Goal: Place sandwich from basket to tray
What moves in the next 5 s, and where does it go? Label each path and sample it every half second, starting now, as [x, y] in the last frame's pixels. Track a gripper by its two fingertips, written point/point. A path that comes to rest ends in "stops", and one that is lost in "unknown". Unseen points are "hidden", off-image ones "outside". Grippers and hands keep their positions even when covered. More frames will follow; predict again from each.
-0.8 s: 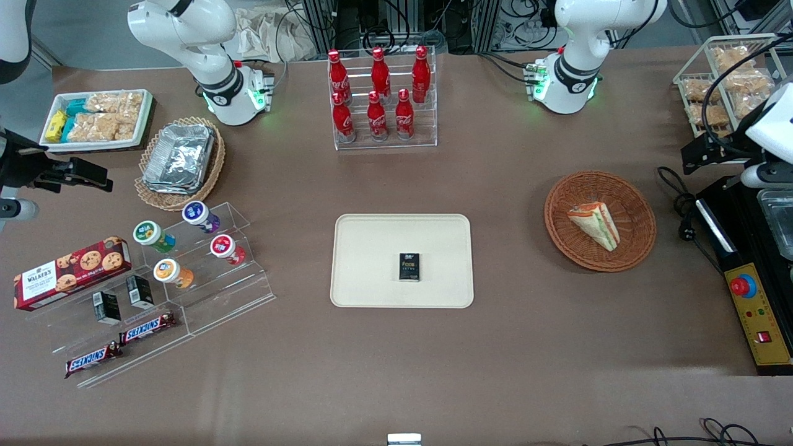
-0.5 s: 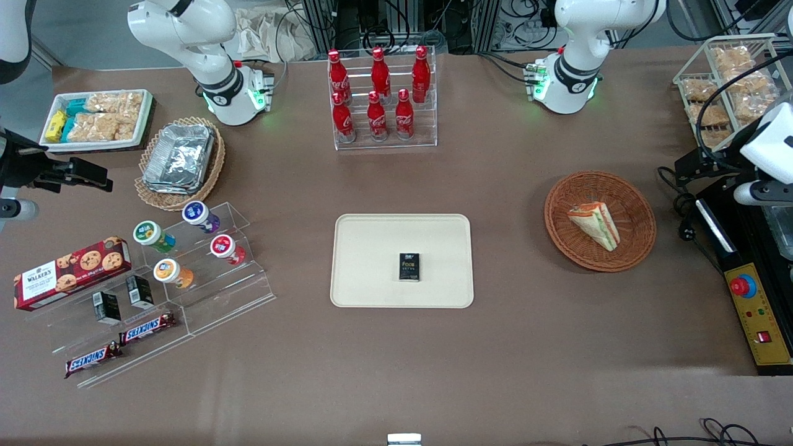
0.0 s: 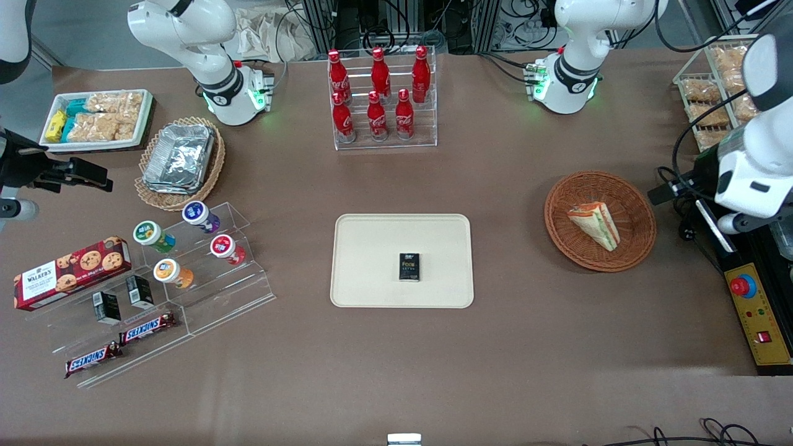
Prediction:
triangular wrapped sandwich: [596, 223] [596, 223] [596, 223] [596, 223] [601, 223] [612, 221] [650, 212] [589, 215] [514, 234] [468, 259] [455, 266]
gripper: [653, 201]/[696, 183] [618, 222]/[642, 196] [604, 230]/[623, 204] [592, 232]/[610, 208] [593, 227]/[601, 217] [610, 220]/[615, 215] [652, 202]/[660, 200] [595, 202]/[605, 201] [502, 216]/[511, 216] [462, 244]/[470, 244] [449, 251]/[456, 251]

